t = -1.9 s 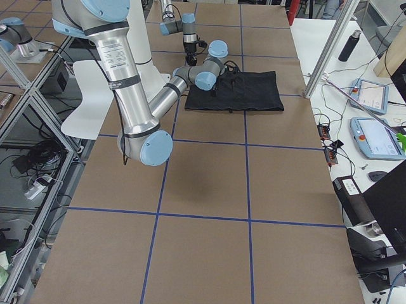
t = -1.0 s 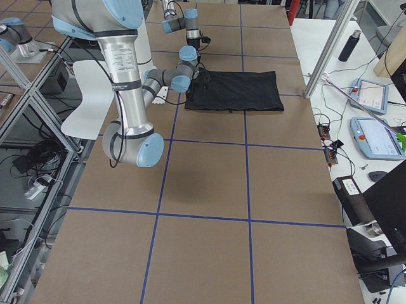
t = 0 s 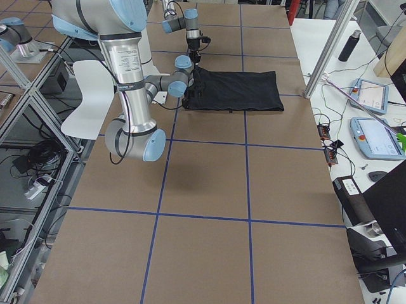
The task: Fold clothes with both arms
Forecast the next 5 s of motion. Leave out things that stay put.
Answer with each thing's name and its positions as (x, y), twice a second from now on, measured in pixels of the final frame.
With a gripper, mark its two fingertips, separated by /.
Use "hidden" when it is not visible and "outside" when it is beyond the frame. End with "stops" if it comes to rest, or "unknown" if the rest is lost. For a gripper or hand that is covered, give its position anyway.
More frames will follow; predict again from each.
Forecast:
black shirt: (235, 91) (235, 91) (235, 91) (235, 91) (235, 91) (235, 91) (235, 91) (235, 91) (235, 91) (228, 93) (221, 94)
robot's left gripper: (196, 70)/(196, 70) (196, 69)/(196, 70) (196, 69)/(197, 70) (196, 70)/(196, 70) (196, 70)/(196, 70) (196, 69)/(196, 70) (196, 69)/(196, 69) (196, 69)/(196, 69) (196, 69)/(196, 69) (194, 66)/(194, 66) (185, 65)/(185, 65)
robot's right gripper: (193, 97)/(188, 108) (193, 98)/(188, 109) (193, 99)/(188, 109) (192, 99)/(187, 109) (191, 100)/(186, 110) (190, 101)/(186, 109) (190, 101)/(187, 109) (189, 104)/(189, 105) (190, 100)/(190, 101) (182, 99)/(182, 99) (168, 97)/(168, 97)

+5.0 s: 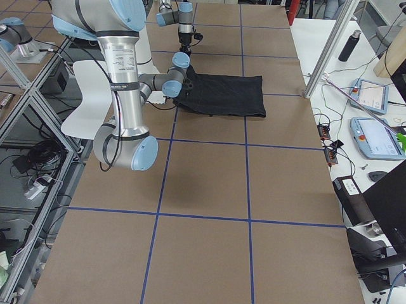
black shirt: (221, 94) (218, 94) (221, 94) (227, 94) (232, 95) (235, 95) (238, 96) (241, 97) stops
robot's left gripper: (185, 65)/(185, 65) (177, 61)/(177, 61) (195, 55)/(195, 55) (223, 57)/(224, 57) (240, 58)/(241, 58) (247, 64)/(247, 64) (250, 67)/(250, 67) (257, 70)/(257, 70) (259, 71)/(259, 71) (258, 68)/(265, 68) (261, 60)/(270, 59)
robot's right gripper: (169, 97)/(169, 97) (169, 92)/(168, 92) (189, 86)/(189, 86) (218, 84)/(217, 85) (241, 84)/(241, 85) (250, 87)/(250, 88) (254, 94)/(254, 95) (261, 106)/(260, 107) (262, 107)/(262, 107) (268, 102)/(263, 108) (264, 86)/(257, 98)

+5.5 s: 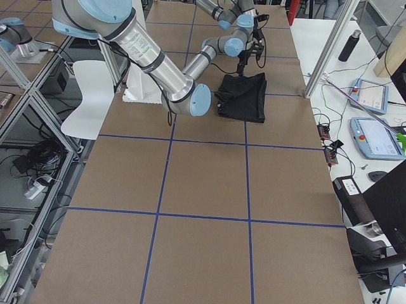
robot's left gripper: (252, 48)/(259, 47) (247, 43)/(254, 42) stops
robot's right gripper: (244, 65)/(239, 75) (228, 66)/(229, 74) (225, 76)/(228, 80) (223, 82)/(227, 85) (222, 83)/(225, 86) (222, 84)/(224, 87) (222, 85)/(224, 87) (223, 86)/(223, 86) (230, 80)/(230, 80) (248, 82)/(248, 82) (267, 103)/(267, 103)

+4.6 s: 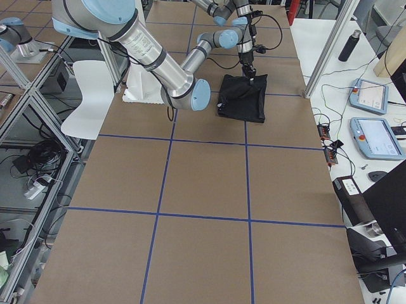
black shirt: (243, 98) (246, 101) (248, 103) (248, 103) (249, 103) (249, 102) (249, 102) (249, 101) (251, 99) (253, 98) (255, 96)
robot's left gripper: (247, 44)/(253, 43) (247, 44)/(254, 43) (247, 44)/(254, 43) (249, 45)/(256, 44) (257, 51)/(264, 50) (262, 61)/(269, 61) (269, 69)/(276, 69) (267, 77)/(273, 78) (266, 81)/(272, 82) (272, 81)/(272, 81) (281, 71)/(281, 71)
robot's right gripper: (251, 84)/(251, 84) (268, 105)/(268, 105) (270, 113)/(270, 113) (273, 110)/(276, 112) (280, 101)/(288, 110) (287, 106)/(294, 117) (288, 105)/(295, 117) (287, 105)/(294, 117) (287, 106)/(294, 118) (286, 107)/(293, 118) (285, 109)/(292, 121)

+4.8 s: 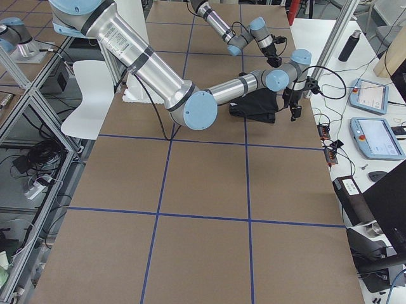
robot's left gripper: (279, 73)/(279, 73) (282, 70)/(282, 70) (278, 60)/(283, 61) (262, 40)/(265, 43) (248, 18)/(246, 25) (244, 3)/(240, 11) (243, 0)/(239, 8) outside outside outside outside
robot's right gripper: (285, 109)/(292, 120) (285, 111)/(291, 123) (289, 117)/(296, 129) (281, 136)/(287, 150) (256, 153)/(260, 171) (247, 161)/(248, 179) (242, 173)/(242, 192) (237, 179)/(235, 199) (228, 180)/(225, 201) (223, 184)/(220, 205) (222, 185)/(218, 207)

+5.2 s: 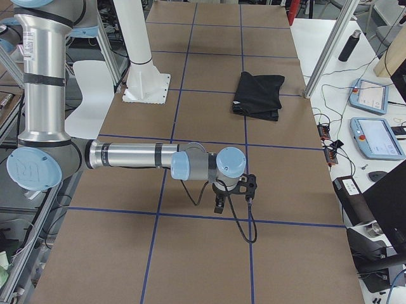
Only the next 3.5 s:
robot's right gripper: (221, 186)/(218, 207) (220, 190)/(217, 212) (218, 190)/(216, 213) (213, 193)/(212, 215) stops

